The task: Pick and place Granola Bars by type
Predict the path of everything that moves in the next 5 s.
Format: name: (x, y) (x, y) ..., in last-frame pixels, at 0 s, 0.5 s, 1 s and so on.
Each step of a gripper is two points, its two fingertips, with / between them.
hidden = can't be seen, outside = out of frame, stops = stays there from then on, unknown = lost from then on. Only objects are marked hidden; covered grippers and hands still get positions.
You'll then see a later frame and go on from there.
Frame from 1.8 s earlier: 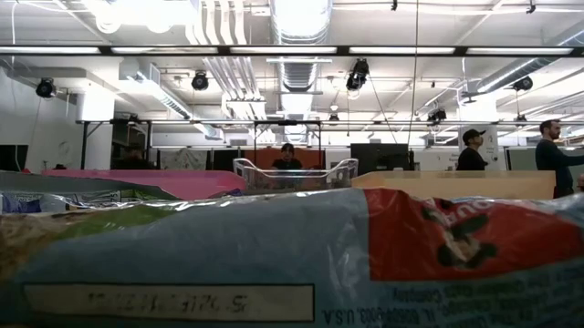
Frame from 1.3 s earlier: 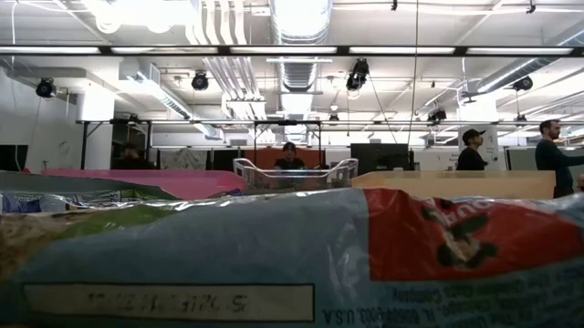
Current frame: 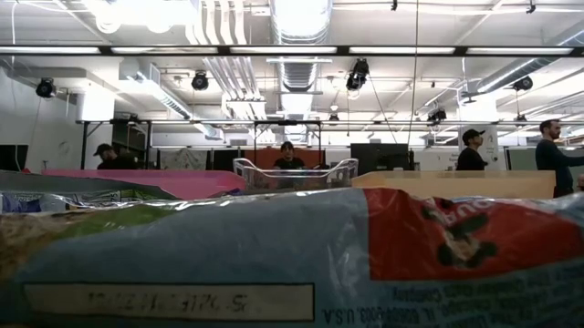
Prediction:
robot's right gripper: outside outside outside outside outside/(495, 22) outside/(508, 77) outside/(522, 137) outside/(524, 195) outside/(490, 223) outside/(506, 238) (575, 251)/(536, 247)

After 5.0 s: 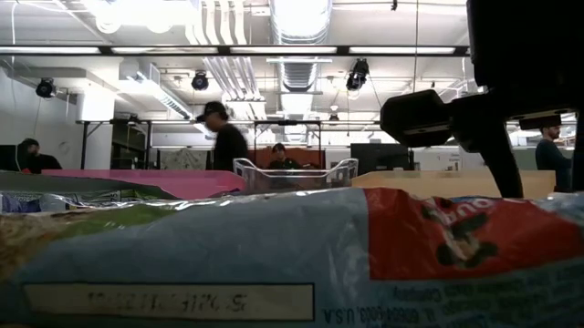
blue and orange granola bar: hidden hidden (537, 102) hidden hidden (414, 5) (418, 48) (429, 101) (449, 139) (456, 151) (452, 153)
robot's right gripper: (575, 251)/(536, 247) (570, 249)/(544, 246) (535, 106)/(511, 110) outside outside outside (430, 63)/(429, 66) (434, 112)/(436, 115) (456, 152)/(462, 154) (461, 160)/(467, 162) (449, 160)/(455, 162)

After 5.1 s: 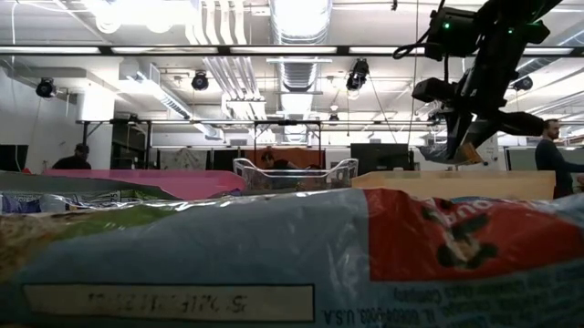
robot's right gripper: (450, 161)/(456, 163) (451, 164)/(459, 167) (446, 168)/(464, 175) (448, 168)/(458, 173) (453, 170)/(453, 170) (433, 138)/(433, 138) (402, 45)/(402, 45) outside outside stops

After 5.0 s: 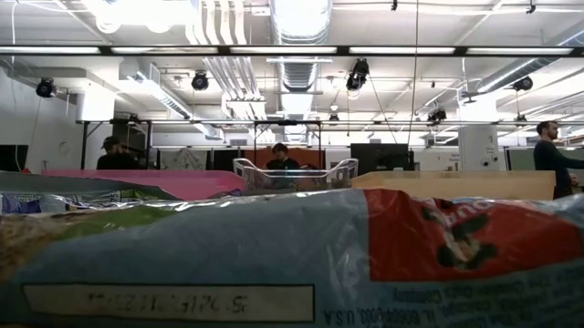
robot's left gripper: outside outside outside (267, 58)/(256, 36) (268, 118)/(250, 109) (243, 160)/(220, 158) (252, 167)/(228, 165) (248, 201)/(222, 203) (245, 221)/(222, 226) (240, 222)/(231, 224) (240, 218)/(234, 220)

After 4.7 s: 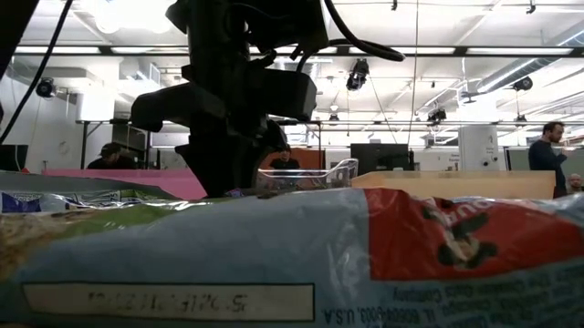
blue and orange granola bar: hidden hidden (293, 157) (284, 119) (291, 47) (277, 58) (247, 83) (217, 100) (199, 107) (182, 114) (166, 145)
grey and red granola bar: hidden hidden (293, 157) (284, 119) (291, 47) (277, 58) (247, 83) (217, 100) (199, 107) (182, 114) (166, 145)
robot's left gripper: (239, 222)/(232, 224) (249, 196)/(243, 197) (258, 172)/(253, 172) (252, 129)/(247, 127) (257, 65)/(253, 60) (249, 68)/(246, 63) (222, 94)/(221, 90) (170, 101)/(171, 99) (149, 103)/(154, 100) (164, 114)/(171, 113) (148, 150)/(157, 149)

